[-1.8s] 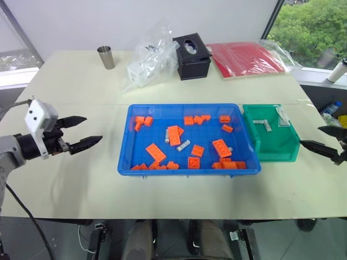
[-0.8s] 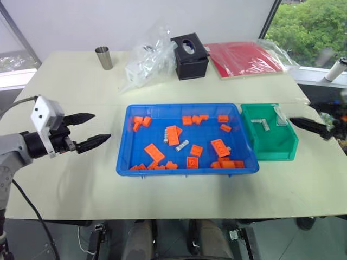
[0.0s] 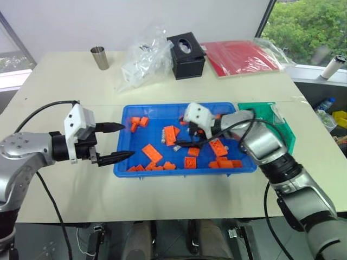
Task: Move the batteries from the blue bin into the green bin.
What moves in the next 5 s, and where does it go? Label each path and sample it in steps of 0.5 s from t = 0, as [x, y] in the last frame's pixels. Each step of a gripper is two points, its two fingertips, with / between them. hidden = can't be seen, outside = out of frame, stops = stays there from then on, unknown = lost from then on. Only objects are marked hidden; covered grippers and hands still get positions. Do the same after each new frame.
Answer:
silver battery: [163, 136] [163, 136] [159, 135] [155, 135] [152, 134] [153, 134] [153, 134] [152, 135] [148, 139] [154, 141] [247, 103]
silver battery: [180, 146] [180, 146] [183, 149] [185, 151] [184, 151] [184, 151] [184, 151] [183, 151] [182, 151] [182, 151] [186, 151]
long orange brick: [170, 135] [170, 135] [169, 134] [166, 133] [164, 127] [164, 124] [164, 123] [163, 123] [161, 123] [161, 122] [166, 122]
left gripper: [126, 127]/[136, 152] [126, 127]/[136, 152] [127, 128]/[137, 154] [128, 128]/[137, 154] [125, 125]/[136, 150] [125, 122]/[135, 147] [122, 126]/[133, 151] [121, 126]/[132, 151] [121, 126]/[132, 151] [125, 119]/[134, 145] [136, 126]/[145, 151]
right gripper: [179, 120]/[173, 142] [180, 131]/[170, 145] [171, 136]/[165, 141] [167, 136]/[165, 137] [171, 127]/[168, 130] [157, 115]/[150, 126] [141, 124]/[137, 131] [145, 129]/[141, 133] [144, 132]/[140, 135] [150, 134]/[147, 137] [240, 94]/[239, 97]

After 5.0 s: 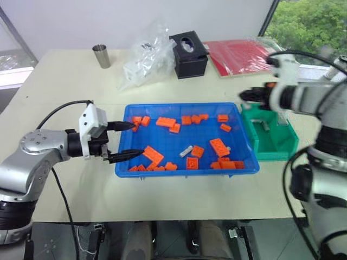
silver battery: [247, 103] [254, 124] [260, 138] hidden hidden hidden [261, 138] hidden hidden hidden hidden
silver battery: [186, 151] [184, 151] [185, 149] [186, 141] [187, 133] [219, 122] [266, 128] hidden hidden hidden [266, 151]
long orange brick: [220, 147] [218, 147] [218, 147] [218, 147] [218, 147] [219, 147] [219, 147] [219, 147] [219, 146] [196, 131] [175, 132]
left gripper: [136, 126]/[145, 151] [141, 124]/[148, 150] [143, 123]/[150, 149] [143, 122]/[150, 149] [143, 121]/[150, 148] [146, 119]/[153, 147] [150, 118]/[156, 145] [149, 121]/[155, 147] [147, 123]/[154, 149] [151, 122]/[157, 149] [154, 122]/[160, 150]
right gripper: [240, 94]/[239, 97] [229, 97]/[222, 106] [201, 109]/[195, 124] [196, 115]/[191, 127] [190, 121]/[188, 129] [219, 119]/[216, 124] [250, 111]/[242, 117] [227, 123]/[210, 131] [221, 136]/[209, 148] [198, 124]/[189, 137] [203, 116]/[195, 132]

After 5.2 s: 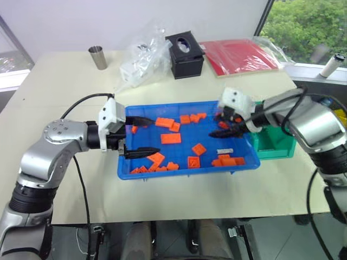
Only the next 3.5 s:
silver battery: [266, 151] [269, 152] [270, 152] [270, 152] [270, 152] [270, 152] [271, 152] [274, 153]
silver battery: [225, 151] [227, 152] [228, 151] [227, 151] [224, 139] [224, 136] [224, 138] [265, 119]
right gripper: [215, 118]/[208, 135] [221, 133]/[219, 149] [225, 139]/[222, 153] [223, 147]/[221, 154] [220, 134]/[217, 140] [222, 132]/[220, 138] [221, 134]/[219, 139] [258, 111]/[256, 114]

